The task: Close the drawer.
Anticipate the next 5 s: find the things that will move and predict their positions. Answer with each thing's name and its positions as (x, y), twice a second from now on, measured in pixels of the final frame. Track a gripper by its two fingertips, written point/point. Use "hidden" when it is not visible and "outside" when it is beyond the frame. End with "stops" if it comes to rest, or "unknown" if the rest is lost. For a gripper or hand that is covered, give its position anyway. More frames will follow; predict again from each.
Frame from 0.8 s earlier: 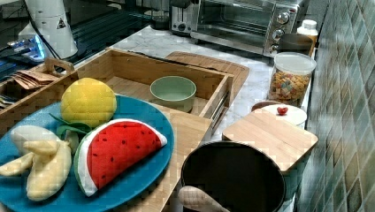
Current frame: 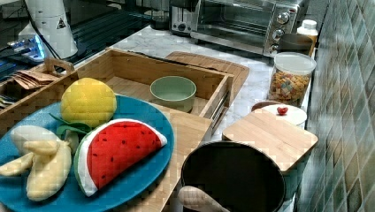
wooden drawer: (156, 90) (156, 90) (156, 90) (156, 90) (156, 90) (156, 90) (156, 90) (156, 90) (156, 90) (141, 104) (127, 119)
black robot gripper: outside outside outside (189, 40)/(192, 40) (189, 46)/(192, 46) (188, 54)/(191, 53) (186, 60)/(189, 59) (183, 62)/(186, 61) (180, 65)/(183, 64) (169, 78)/(172, 77) (158, 91)/(160, 90)

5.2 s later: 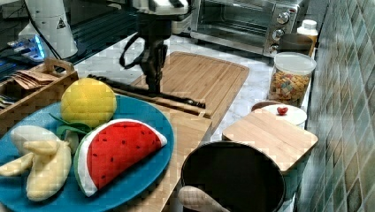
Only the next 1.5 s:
black robot gripper: (153, 96)/(156, 95) (149, 99)/(152, 98) (146, 102)/(149, 101) (142, 105)/(145, 104)

